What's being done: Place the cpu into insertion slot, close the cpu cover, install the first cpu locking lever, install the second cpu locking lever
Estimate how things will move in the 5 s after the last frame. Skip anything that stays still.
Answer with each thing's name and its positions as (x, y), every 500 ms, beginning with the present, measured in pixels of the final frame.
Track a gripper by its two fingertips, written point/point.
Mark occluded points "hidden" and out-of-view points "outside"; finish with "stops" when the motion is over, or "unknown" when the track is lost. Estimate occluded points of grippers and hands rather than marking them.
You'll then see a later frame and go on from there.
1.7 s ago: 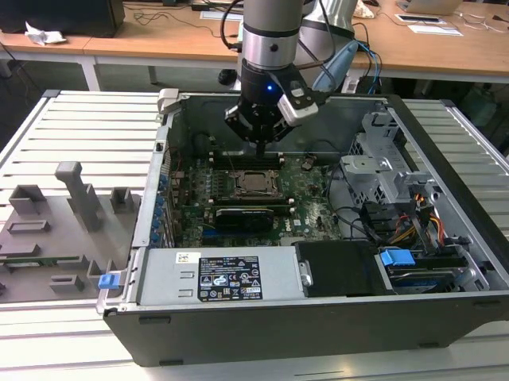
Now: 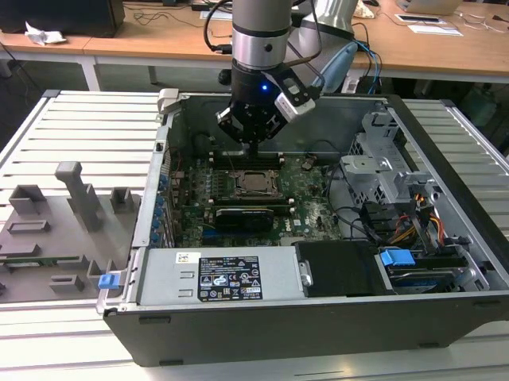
metal cpu locking lever: (231, 163) (231, 163) (231, 163) (231, 163) (231, 163) (231, 163) (231, 163) (232, 163) (237, 162) (242, 162) (247, 162)
gripper: (252, 158)/(251, 158) (252, 159)/(251, 159) (245, 159)/(245, 159) (233, 159)/(233, 159) (224, 159)/(224, 159) (221, 158)/(221, 158) (219, 157)/(219, 157) (219, 154)/(219, 154) (230, 154)/(229, 154) (235, 154)/(235, 154) (239, 154)/(238, 154)

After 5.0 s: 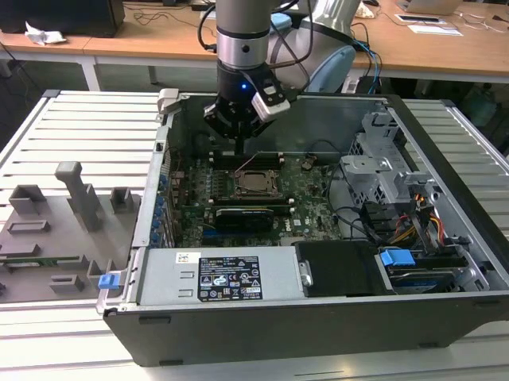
gripper: (239, 154)/(238, 154) (239, 153)/(239, 153) (239, 152)/(239, 152) (239, 154)/(239, 154) (241, 154)/(240, 154) (243, 154)/(242, 154) (244, 155)/(243, 155) (245, 156)/(244, 156) (246, 156)/(245, 156) stops

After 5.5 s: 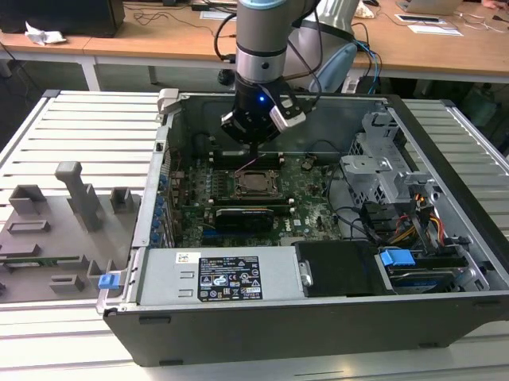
gripper: (253, 158)/(253, 158) (257, 160)/(257, 160) (259, 162)/(259, 162) (261, 164)/(261, 165) stops

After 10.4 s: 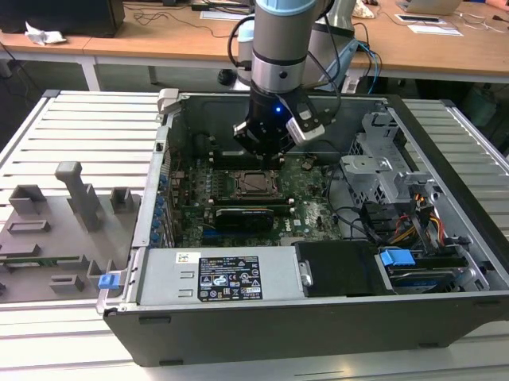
gripper: (265, 169)/(265, 169) (266, 171)/(266, 171) (266, 168)/(266, 168) (267, 174)/(267, 174) (268, 179)/(267, 179) (268, 183)/(268, 183) (269, 183)/(268, 183) (263, 185)/(263, 185) (260, 187)/(260, 187) stops

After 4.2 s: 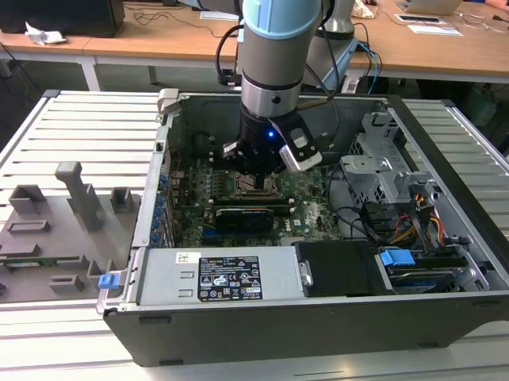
gripper: (259, 187)/(259, 187) (258, 188)/(258, 188) (258, 190)/(257, 190) (256, 191)/(256, 191) (254, 190)/(254, 190) (251, 191)/(251, 191) (250, 193)/(249, 193) (249, 192)/(248, 192) stops

